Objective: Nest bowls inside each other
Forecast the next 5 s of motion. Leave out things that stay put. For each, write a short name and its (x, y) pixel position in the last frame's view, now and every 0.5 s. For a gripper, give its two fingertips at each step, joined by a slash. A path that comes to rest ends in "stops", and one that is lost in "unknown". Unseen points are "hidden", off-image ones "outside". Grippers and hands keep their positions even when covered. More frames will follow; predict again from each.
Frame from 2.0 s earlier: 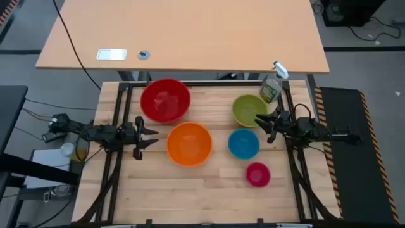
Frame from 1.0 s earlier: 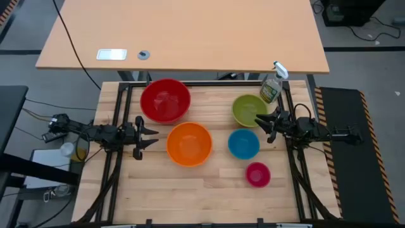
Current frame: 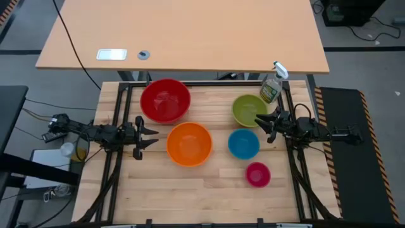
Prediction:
orange bowl: (189, 144) (189, 144) (189, 144) (189, 144) (189, 144) (189, 144) (189, 144) (196, 147) (196, 149) (186, 135) (173, 113)
robot's left gripper: (158, 133)/(158, 140) (158, 133)/(158, 140) (156, 128)/(156, 134) (150, 119)/(151, 125) (165, 124)/(166, 131) (163, 120)/(165, 128) (162, 118)/(165, 127) (162, 118)/(165, 127) (162, 117)/(166, 126) (163, 117)/(165, 127) (157, 123)/(159, 135)
robot's right gripper: (255, 120)/(256, 115) (255, 120)/(256, 115) (262, 110)/(263, 106) (259, 115)/(259, 110) (222, 121)/(224, 116) (206, 130)/(209, 119) (203, 132)/(205, 124) (204, 130)/(205, 129) (198, 129)/(198, 129) (190, 119)/(190, 119) (178, 91)/(178, 90)

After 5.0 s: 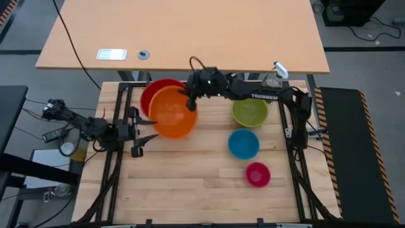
orange bowl: (173, 113) (166, 102) stops
green bowl: (250, 111) (250, 111) (250, 111) (250, 111) (250, 111) (250, 111) (250, 111) (250, 110) (242, 107) (221, 101) (189, 95)
robot's left gripper: (157, 123)/(159, 135) (158, 126)/(159, 137) (158, 123)/(159, 134) (158, 124)/(160, 135) (161, 127)/(162, 137) (163, 131)/(165, 140) (164, 130)/(166, 139) (164, 125)/(166, 134) stops
robot's right gripper: (178, 91)/(178, 90) (169, 79)/(169, 79) (174, 84)/(175, 83) (175, 82)/(179, 75) (195, 103)/(197, 96) (210, 110)/(212, 103) (235, 121)/(239, 115) (237, 124)/(241, 118) (238, 122)/(239, 121) (215, 119)/(216, 118) (186, 114)/(186, 113)

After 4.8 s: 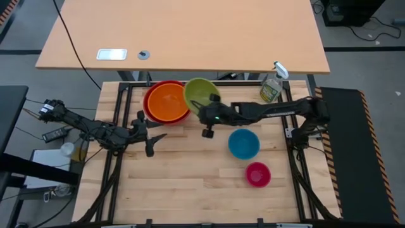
green bowl: (202, 96) (170, 94) (169, 102) stops
robot's right gripper: (198, 115)/(198, 114) (171, 111)/(171, 110) (169, 114)/(169, 110) (178, 119)/(177, 111) (216, 138)/(215, 131) (239, 140)/(241, 129) (244, 131)/(246, 122) (243, 130)/(243, 129) (242, 129)/(242, 128) (242, 130)/(243, 125) (243, 126)/(244, 120)

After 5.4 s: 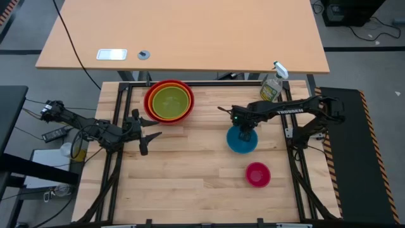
blue bowl: (242, 139) (218, 129) (194, 119) (177, 111) (172, 106) stops
small pink bowl: (258, 175) (258, 175) (258, 175) (258, 175) (258, 175) (258, 175) (258, 175) (258, 175) (257, 175) (247, 171) (202, 135)
robot's right gripper: (243, 130)/(244, 125) (234, 127)/(235, 126) (206, 110)/(206, 109) (175, 89)/(175, 88) (175, 95)/(176, 93) (179, 87)/(183, 78) (213, 132)/(213, 123) (247, 165)/(246, 156) (253, 167)/(252, 161) (251, 166)/(251, 166) (204, 127)/(204, 127)

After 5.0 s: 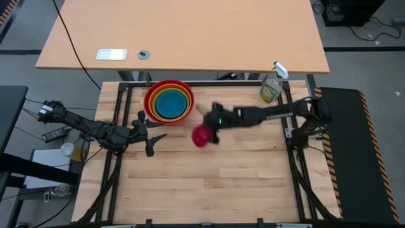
small pink bowl: (202, 135) (184, 104) (171, 103) stops
robot's left gripper: (164, 124)/(167, 134) (165, 122)/(167, 132) (165, 122)/(167, 131) (165, 122)/(167, 132) (163, 127)/(165, 135) (157, 125)/(159, 132) (157, 133)/(157, 141) stops
robot's right gripper: (204, 127)/(204, 127) (186, 95)/(186, 94) (172, 94)/(173, 93) (176, 97)/(178, 90) (190, 109)/(193, 100) (216, 118)/(218, 110) (241, 118)/(244, 112) (249, 115)/(251, 108) (252, 120)/(252, 113) (254, 123)/(254, 116) (254, 123)/(254, 116)

